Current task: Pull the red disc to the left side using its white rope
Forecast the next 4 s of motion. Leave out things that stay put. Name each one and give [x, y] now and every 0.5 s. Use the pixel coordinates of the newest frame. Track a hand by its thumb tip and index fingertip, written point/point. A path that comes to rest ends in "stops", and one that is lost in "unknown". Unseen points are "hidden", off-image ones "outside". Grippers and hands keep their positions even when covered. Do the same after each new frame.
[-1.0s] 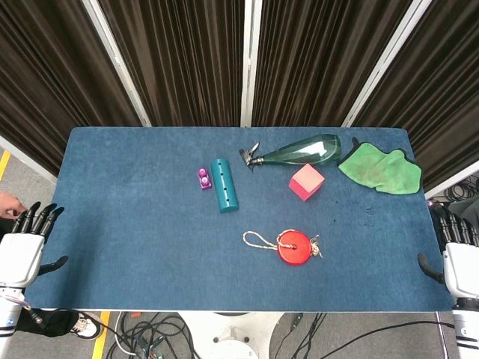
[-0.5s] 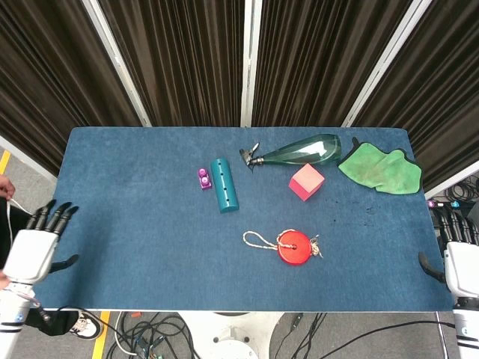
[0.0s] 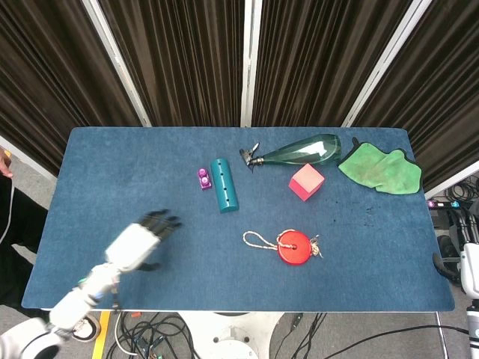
red disc with white rope: [294, 248] [294, 248] [294, 248] [294, 248] [276, 246] [250, 242] [228, 235] [141, 215] [117, 210]
left robot hand: [158, 266]/[180, 224] [216, 271]/[246, 237] [228, 273]/[254, 242] [224, 268]/[249, 245] [211, 268]/[237, 243] [189, 256]/[211, 234] [148, 231]/[158, 216] [38, 216]/[43, 200] [55, 210]/[61, 196]
right robot hand: [435, 255]/[452, 210] [448, 257]/[469, 214] [448, 258]/[470, 215] [448, 257]/[470, 214] [443, 256]/[464, 214] [440, 256]/[461, 213] [439, 256]/[459, 213] [436, 255]/[454, 212] [433, 255]/[450, 212]
human hand: [10, 175]/[12, 173] [10, 207]/[17, 205] [2, 234]/[6, 230] [5, 205]/[11, 206] [12, 185]/[18, 184] [12, 197]/[18, 194] [6, 219]/[11, 221] [14, 199]/[21, 199] [15, 179]/[23, 176]

